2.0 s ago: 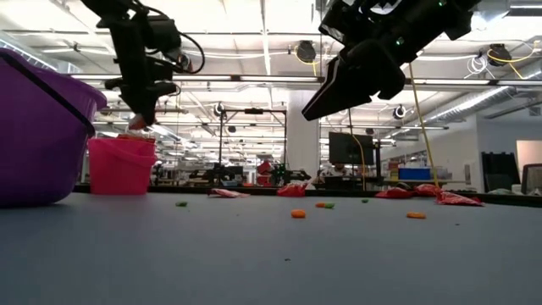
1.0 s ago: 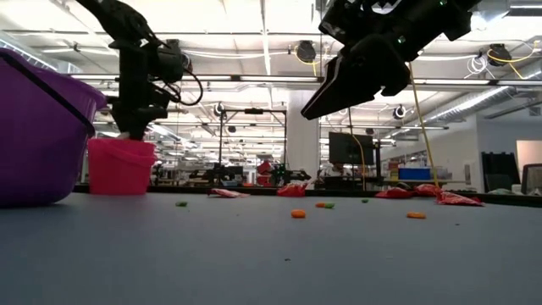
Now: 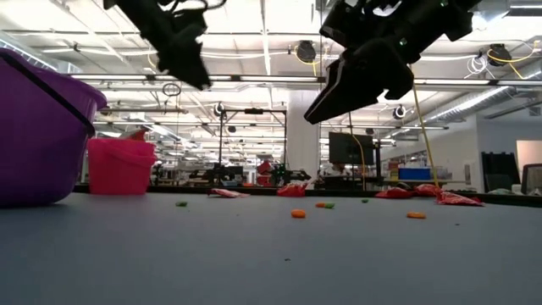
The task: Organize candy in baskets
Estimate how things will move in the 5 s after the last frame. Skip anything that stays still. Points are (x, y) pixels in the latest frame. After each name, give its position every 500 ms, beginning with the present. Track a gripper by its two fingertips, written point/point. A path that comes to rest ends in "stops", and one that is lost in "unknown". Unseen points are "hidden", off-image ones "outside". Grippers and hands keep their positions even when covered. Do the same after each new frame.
orange candy packet: hidden hidden hidden hidden hidden (429, 167) (302, 98) (271, 58) (266, 44) (263, 35) (240, 48)
robot's left gripper: (201, 89)/(209, 86) (238, 79)/(241, 70) (243, 100)/(246, 93) (243, 101)/(245, 94) (243, 101)/(245, 94) (244, 98)/(248, 89) (252, 82)/(250, 67) (264, 68)/(261, 50) (267, 59)/(264, 40) (267, 47)/(266, 40) (247, 57)/(247, 51)
robot's right gripper: (311, 120)/(307, 118) (375, 143)/(369, 143) outside outside outside (448, 174)/(447, 174) (311, 112)/(311, 112) (276, 74)/(276, 74) (268, 56)/(268, 57) (265, 48)/(266, 51) (302, 65)/(300, 71)

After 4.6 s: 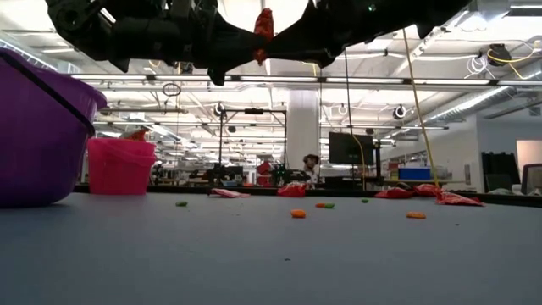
orange candy packet: (263, 36) (234, 51) (176, 77) (139, 112) (139, 136) (133, 141) stops
robot's left gripper: (267, 48)/(266, 41) (236, 60)/(236, 55) (173, 86)/(177, 85) (135, 112)/(140, 114) (133, 139)/(138, 141) (127, 136)/(137, 141) (167, 90)/(177, 89) (209, 70)/(213, 60) (232, 74)/(233, 61) stops
robot's right gripper: (265, 49)/(267, 54) (308, 73)/(306, 79) (310, 105)/(307, 108) (311, 117)/(308, 118) (311, 117)/(308, 118) (311, 117)/(309, 119) (311, 117)/(309, 120) (397, 119)/(388, 133) outside outside outside

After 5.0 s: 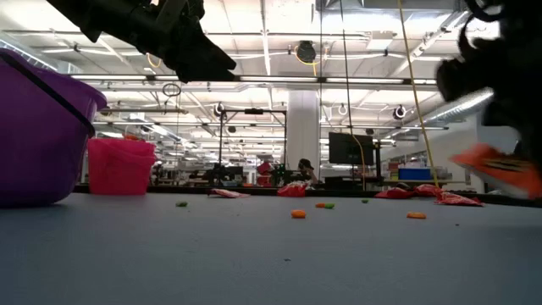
orange candy packet: (503, 170) (347, 105) (291, 53) (279, 47) (244, 52) (196, 65) (145, 91) (124, 125) (131, 136) stops
robot's left gripper: (234, 76)/(234, 64) (238, 68)/(239, 53) (270, 59)/(270, 37) (280, 58)/(282, 41) (269, 47)/(269, 44) (201, 72)/(204, 71) (147, 97)/(151, 97) (125, 127)/(129, 129) (122, 145)/(126, 148) (123, 134)/(131, 140) (152, 99)/(163, 100)
robot's right gripper: outside (353, 124)/(352, 124) (291, 71)/(291, 71) (276, 66)/(276, 66) (287, 62)/(288, 64) (311, 99)/(311, 99) (309, 105)/(309, 104) (309, 104)/(308, 105) (309, 104)/(309, 105) (312, 108)/(312, 109) (341, 117)/(336, 119)

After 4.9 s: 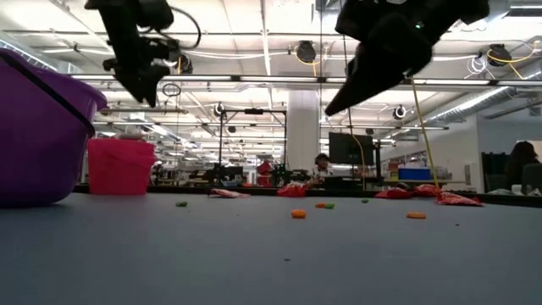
red Skittles packet: (229, 194) (229, 194) (229, 194) (229, 194) (229, 194) (229, 194) (231, 194) (235, 194) (240, 194) (240, 194) (246, 195)
robot's left gripper: (141, 103)/(153, 108) (198, 94)/(205, 88) (228, 132)/(237, 127) (240, 141)/(250, 136) (229, 163)/(242, 164) (220, 188)/(233, 191) (225, 195)/(232, 196) (232, 196)/(232, 196) (248, 161)/(248, 161) (234, 179)/(246, 179) (238, 195)/(250, 194)
robot's right gripper: (331, 111)/(329, 113) (357, 141)/(351, 146) (365, 140)/(359, 145) (366, 140)/(359, 145) (365, 140)/(359, 145) (365, 140)/(359, 145) (365, 140)/(359, 145) (365, 140)/(359, 145) (365, 140)/(359, 145) (366, 154)/(359, 158) (364, 152)/(358, 156)

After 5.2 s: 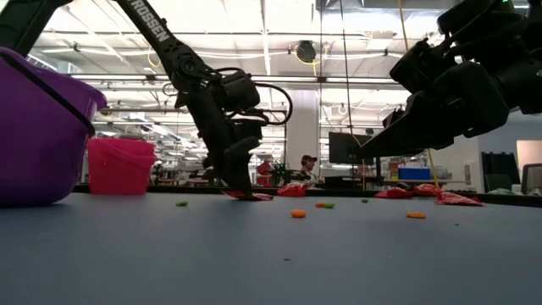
red Skittles packet: (248, 196) (253, 192) (251, 152) (218, 89) hidden hidden hidden hidden hidden hidden hidden
robot's left gripper: (242, 194)/(248, 194) (248, 192)/(248, 192) (257, 137)/(257, 137) (226, 66)/(226, 66) outside outside outside outside outside outside (158, 56)/(158, 54)
robot's right gripper: (364, 151)/(358, 155) (364, 151)/(358, 155) (364, 152)/(358, 155) (364, 153)/(358, 157) (364, 152)/(358, 157) (360, 146)/(355, 151) (360, 146)/(355, 151) (359, 141)/(354, 148) (363, 115)/(356, 126) (348, 78)/(342, 94) (301, 121)/(313, 130)

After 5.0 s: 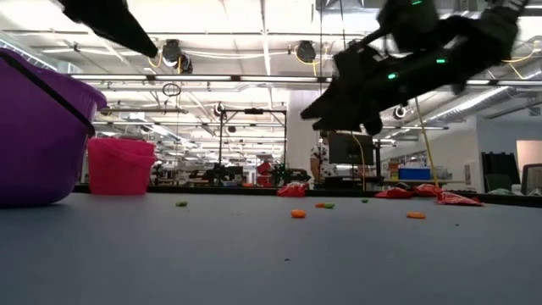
red Skittles packet: (292, 191) (292, 191) (292, 191) (282, 191) (280, 191) (279, 191) (276, 185) (268, 154) (256, 107) (248, 72) (247, 67)
robot's left gripper: (156, 54)/(156, 51) (196, 80)/(192, 75) (213, 70)/(213, 63) (210, 77)/(209, 71) (210, 76)/(210, 70) (210, 77)/(210, 70) (210, 77)/(210, 70) (210, 77)/(211, 72) (214, 68)/(213, 59) (231, 74)/(233, 55) (249, 74)/(255, 60)
robot's right gripper: (303, 117)/(313, 128) (309, 137)/(322, 141) (303, 177)/(317, 181) (290, 186)/(303, 191) (288, 177)/(299, 181) (285, 185)/(294, 188) (286, 185)/(287, 185) (272, 121)/(272, 121) (268, 70)/(268, 70) (263, 55)/(263, 55) (260, 42)/(260, 42)

